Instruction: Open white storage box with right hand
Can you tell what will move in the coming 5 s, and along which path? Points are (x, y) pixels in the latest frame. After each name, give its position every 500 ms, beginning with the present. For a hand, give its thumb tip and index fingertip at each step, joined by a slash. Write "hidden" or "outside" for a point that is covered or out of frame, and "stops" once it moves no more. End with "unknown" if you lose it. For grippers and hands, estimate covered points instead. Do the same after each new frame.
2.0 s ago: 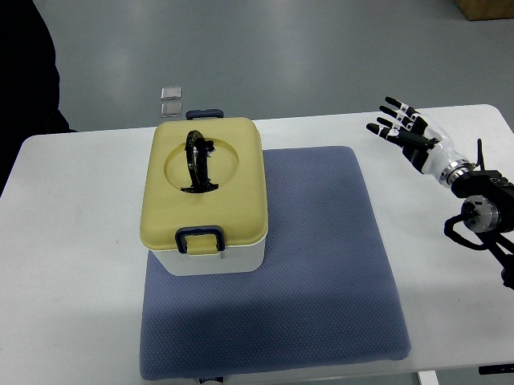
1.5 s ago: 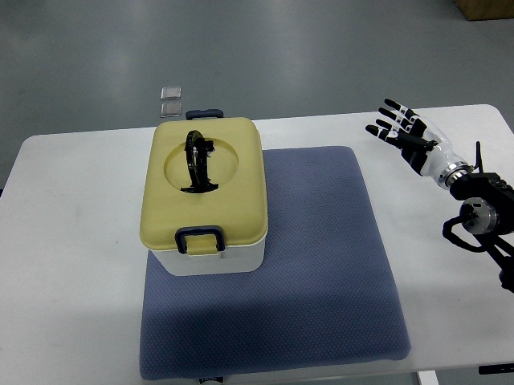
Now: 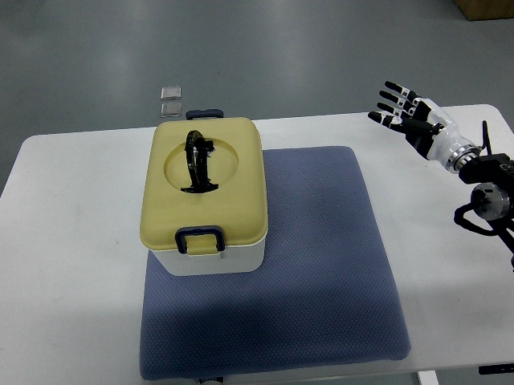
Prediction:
white and black robot hand: (369, 115)/(385, 83) (356, 119)/(360, 65) (347, 106)/(336, 36) (338, 93)/(325, 21) (329, 80)/(314, 6) (306, 92)/(274, 22) (275, 121)/(217, 59) (251, 142)/(176, 93) (234, 153)/(153, 118) (220, 155)/(136, 128) (214, 155)/(132, 133)

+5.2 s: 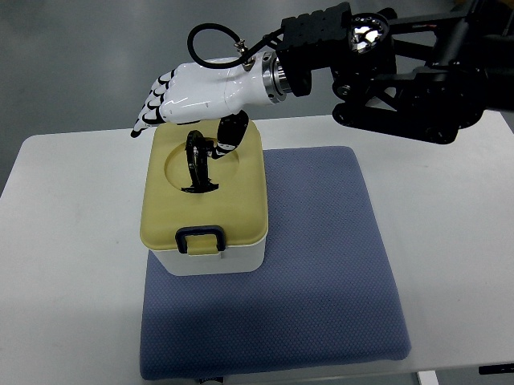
yellow lid with black handle: (204, 181) (204, 181) (204, 181) (204, 182) (203, 183) (198, 181) (189, 154) (260, 100) (336, 127) (365, 154) (360, 174)
white and black robot hand: (214, 156)/(133, 136) (224, 162)/(149, 145) (223, 163)/(160, 150) (219, 161)/(170, 153) (214, 157)/(182, 154) (209, 148)/(190, 149) (213, 110)/(195, 112) (294, 62)/(276, 64) (366, 96)/(350, 97) (393, 127)/(377, 127) (385, 149)/(370, 148)

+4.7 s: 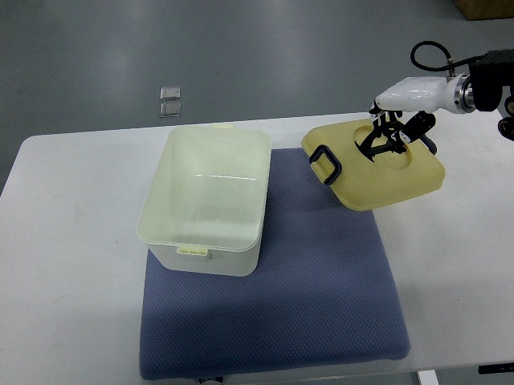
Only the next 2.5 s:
yellow lid with black handle: (373, 164) (350, 181) (345, 192) stops
white and black robot hand: (401, 138)/(385, 138) (374, 157)/(360, 155) (362, 176)/(348, 170) (370, 151)/(336, 119) (365, 68)/(367, 24) (367, 51)/(386, 22)

